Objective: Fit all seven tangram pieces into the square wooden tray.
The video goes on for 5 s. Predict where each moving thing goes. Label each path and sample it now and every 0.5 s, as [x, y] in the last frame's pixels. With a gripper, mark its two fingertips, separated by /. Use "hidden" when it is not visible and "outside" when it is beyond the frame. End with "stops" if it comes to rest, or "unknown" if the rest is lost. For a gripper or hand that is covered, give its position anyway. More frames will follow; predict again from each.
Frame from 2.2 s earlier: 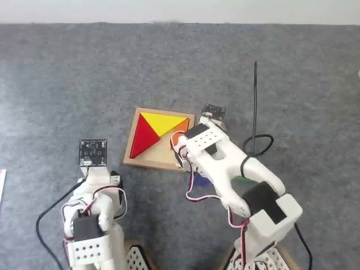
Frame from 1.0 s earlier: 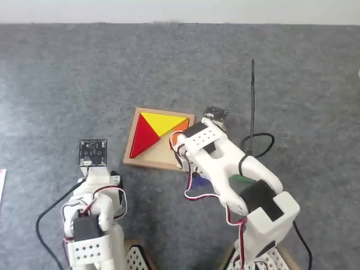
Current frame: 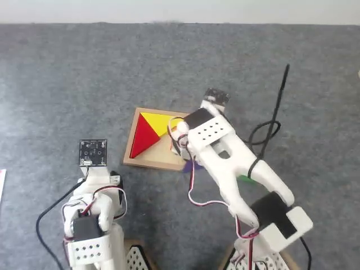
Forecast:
square wooden tray: [160, 140] [160, 140] [160, 140] [160, 140] [161, 140] [167, 144] [172, 147] stops
large red triangle: [143, 137] [143, 137] [143, 137] [143, 137] [144, 137] [150, 143] [154, 147] stops
large yellow triangle: [163, 123] [163, 123] [163, 123] [163, 123] [163, 123] [167, 127] [170, 130] stops
orange parallelogram: [179, 134] [179, 134] [179, 134] [179, 134] [180, 134] [186, 136] [190, 138] stops
purple triangle: [195, 164] [186, 160] [176, 157] [170, 155] [169, 154] [178, 158] [185, 161] [184, 161] [184, 161] [189, 161] [191, 161]
right gripper: [191, 156]/[205, 163] [181, 154]/[195, 161] [172, 152]/[185, 159] [166, 151]/[179, 159] [164, 151]/[178, 158] [169, 149]/[182, 157] [171, 151]/[184, 158] [169, 156]/[181, 162] [167, 161]/[178, 166] [177, 160]/[187, 164] [202, 130]/[212, 130]

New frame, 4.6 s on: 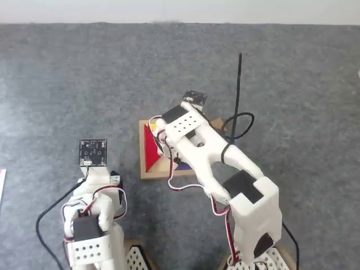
right gripper: [179, 160]/[189, 163] [208, 122]/[218, 121] [224, 137]/[234, 136] [240, 152]/[250, 151] [255, 168]/[265, 166] [254, 161]/[265, 160] [253, 154]/[265, 153] [234, 143]/[245, 137] [218, 135]/[228, 122] [215, 132]/[223, 118] [215, 130]/[221, 118]

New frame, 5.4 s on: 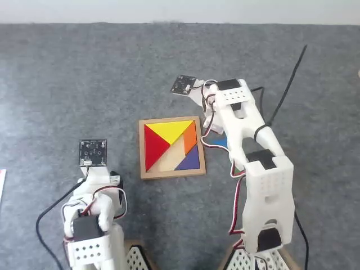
right gripper: [215, 129]/[220, 119] [210, 130]/[215, 120] [170, 161]/[171, 150] [166, 168]/[166, 157] [162, 171]/[163, 159] [162, 168]/[163, 155] [186, 153]/[191, 141] [220, 161]/[228, 147] [238, 175]/[244, 158] [244, 181]/[246, 160] [244, 182]/[246, 162]

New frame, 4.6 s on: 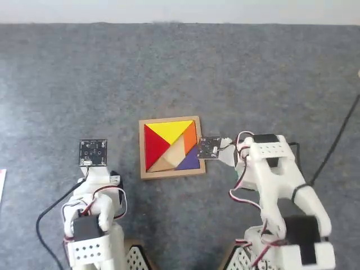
green square: hidden [245, 172] [245, 172] hidden hidden hidden hidden hidden hidden [173, 157] [172, 157]
right gripper: [245, 183]/[247, 161] [244, 182]/[246, 163] [244, 182]/[246, 163] [227, 177]/[239, 161] [172, 160]/[185, 147] [168, 161]/[179, 147] [168, 163]/[179, 147] [168, 163]/[179, 148] [168, 164]/[180, 148] [168, 164]/[180, 148] [201, 152]/[214, 138]

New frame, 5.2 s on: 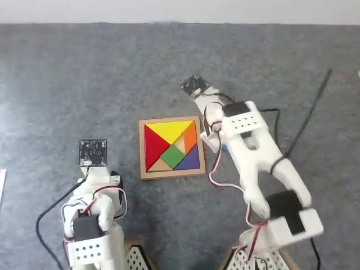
small blue triangle: [225, 145] [225, 145] [225, 145] [218, 145] [207, 144] [195, 144] [189, 143] [190, 143] [188, 145] [183, 146] [181, 146]
right gripper: [215, 147]/[228, 133] [218, 149]/[230, 136] [221, 150]/[230, 138] [214, 148]/[222, 138] [202, 145]/[209, 136] [189, 143]/[197, 135] [183, 142]/[191, 133] [191, 138]/[199, 130] [193, 136]/[199, 130] [179, 145]/[183, 138] [175, 148]/[179, 142]

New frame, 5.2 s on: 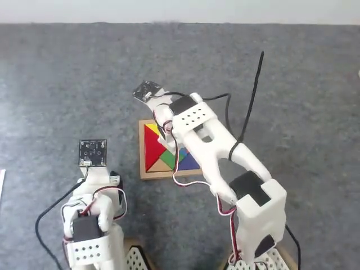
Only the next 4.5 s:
right gripper: [174, 148]/[179, 142] [204, 161]/[209, 156] [235, 174]/[240, 170] [258, 186]/[264, 184] [268, 187]/[273, 185] stops

